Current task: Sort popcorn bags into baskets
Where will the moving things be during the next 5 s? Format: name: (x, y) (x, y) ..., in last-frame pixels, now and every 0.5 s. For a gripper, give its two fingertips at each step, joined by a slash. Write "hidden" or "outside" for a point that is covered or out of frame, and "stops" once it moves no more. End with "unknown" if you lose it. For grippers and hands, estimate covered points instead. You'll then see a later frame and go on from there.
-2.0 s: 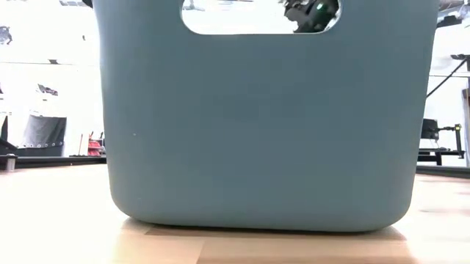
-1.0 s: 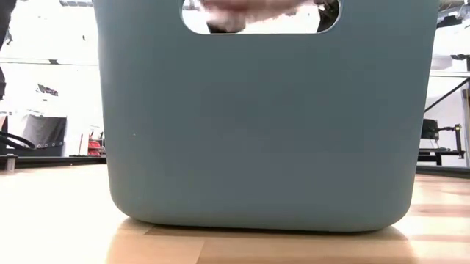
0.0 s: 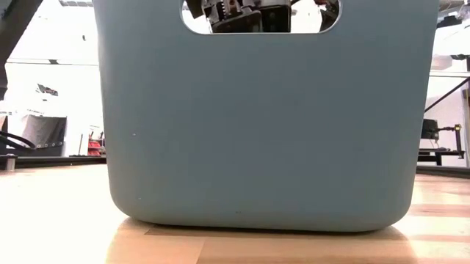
left gripper: (239, 84)/(248, 82) (227, 83)/(260, 80) (216, 48)/(248, 47) (183, 63)/(215, 63) (175, 95)/(211, 95) (184, 122)/(221, 122) (189, 138)/(224, 138) (191, 145)/(224, 145) (194, 147)/(222, 147) (198, 149)/(218, 149) (203, 150)/(215, 150)
right gripper: (320, 11)/(335, 15) (319, 11)/(335, 15) (311, 11)/(329, 17) (290, 57)/(316, 59) (277, 98)/(307, 98) (273, 117)/(302, 117) (270, 130)/(299, 130) (268, 136)/(297, 136) (266, 137)/(295, 137) (262, 139)/(292, 139) (259, 142)/(288, 142)

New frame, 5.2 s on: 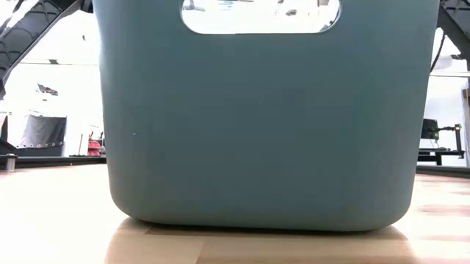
red and white popcorn bag: hidden hidden hidden hidden (235, 19) hidden (270, 35) hidden hidden hidden hidden
left gripper: (206, 150)/(213, 150) (206, 146)/(213, 146) (207, 129)/(214, 128) (213, 75)/(219, 73) (219, 22)/(225, 18) outside (248, 29)/(256, 26) (243, 60)/(252, 57) (228, 61)/(258, 57) (224, 30)/(249, 14) (180, 40)/(202, 22)
right gripper: (257, 143)/(286, 143) (255, 139)/(284, 139) (264, 121)/(293, 121) (299, 63)/(324, 65) (334, 6)/(356, 9) outside outside outside outside (301, 18)/(323, 23) (272, 51)/(301, 55)

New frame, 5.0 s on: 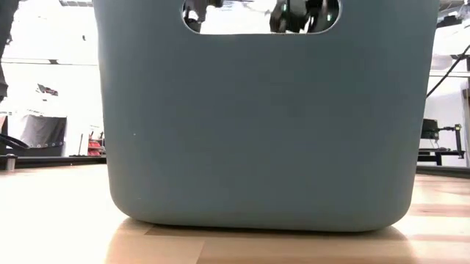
red and white popcorn bag: hidden hidden hidden hidden hidden hidden hidden hidden (184, 38) (153, 57) (115, 81)
left gripper: (180, 40)/(202, 22) (154, 84)/(187, 84) (143, 128)/(176, 128) (152, 144)/(182, 144) (160, 150)/(181, 150) (166, 150)/(175, 150) (166, 136)/(172, 136) (174, 92)/(181, 91) (185, 42)/(192, 40) (167, 53)/(174, 50) (141, 78)/(148, 75)
right gripper: (272, 51)/(301, 55) (250, 117)/(279, 117) (246, 143)/(275, 143) (246, 146)/(275, 146) (237, 147)/(267, 147) (232, 135)/(261, 135) (258, 82)/(287, 82) (274, 48)/(303, 50) (287, 21)/(314, 25) (291, 15)/(316, 20) (293, 14)/(317, 19)

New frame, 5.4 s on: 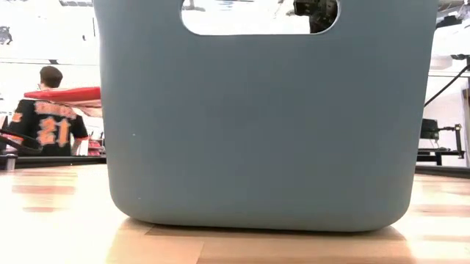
teal plastic basket: (263, 110) (263, 110) (263, 110) (263, 110) (263, 110) (247, 107) stops
red and white popcorn bag: (85, 100) (62, 149) (48, 179) (47, 180) (117, 166) (136, 164) (136, 164) hidden hidden hidden hidden
left gripper: (121, 99)/(128, 95) (106, 110)/(128, 102) (71, 133)/(106, 123) (6, 175)/(50, 166) (114, 163)/(140, 161) (145, 158)/(169, 158) (140, 157)/(164, 157) (138, 162)/(159, 162) (142, 162)/(162, 162) (139, 150)/(161, 150) (136, 114)/(158, 114)
right gripper: (295, 13)/(317, 18) (293, 14)/(316, 19) (286, 24)/(311, 28) (272, 48)/(297, 51) (275, 35)/(297, 40) (274, 30)/(292, 33) (274, 31)/(291, 34) (273, 36)/(291, 39) (272, 47)/(290, 50) (271, 63)/(290, 66) (270, 50)/(289, 53)

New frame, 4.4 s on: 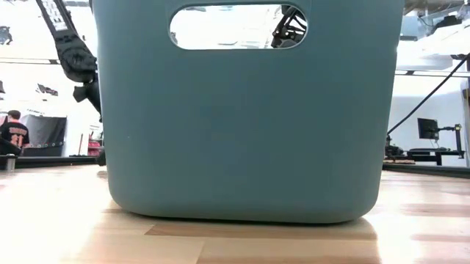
left gripper: (140, 158)/(162, 158) (136, 121)/(158, 121) (145, 102)/(170, 102) (155, 124)/(181, 124) (160, 152)/(182, 152) (169, 154)/(177, 154) (166, 138)/(174, 138) (166, 99)/(172, 98) (166, 45)/(172, 41) outside outside
right gripper: (272, 66)/(290, 69) (270, 53)/(289, 55) (267, 36)/(284, 40) (266, 32)/(283, 37) (266, 32)/(283, 37) (266, 32)/(284, 37) (267, 32)/(285, 37) (280, 28)/(298, 31) (306, 17)/(324, 20) (323, 11)/(342, 15) (323, 11)/(342, 15)

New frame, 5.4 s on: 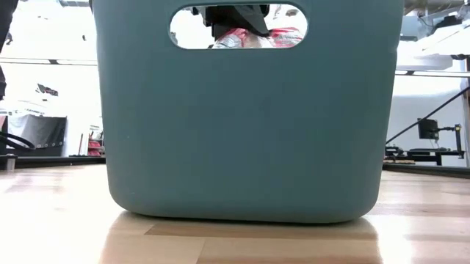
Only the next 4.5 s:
red and white popcorn bag: (256, 45) (257, 54) (251, 65) hidden hidden hidden hidden hidden hidden hidden
left gripper: (257, 40)/(269, 35) (261, 47)/(275, 43) (261, 57)/(282, 51) (249, 50)/(284, 40) (216, 45)/(248, 40) (171, 76)/(203, 76) (162, 96)/(195, 96) (162, 101)/(195, 101) (159, 99)/(193, 99) (149, 87)/(182, 87)
right gripper: (323, 11)/(342, 15) (323, 11)/(342, 15) (323, 11)/(342, 15) (323, 11)/(342, 15) (301, 30)/(321, 33) (265, 86)/(292, 87) (245, 117)/(275, 117) (239, 128)/(268, 128) (242, 122)/(271, 122) (261, 91)/(287, 91)

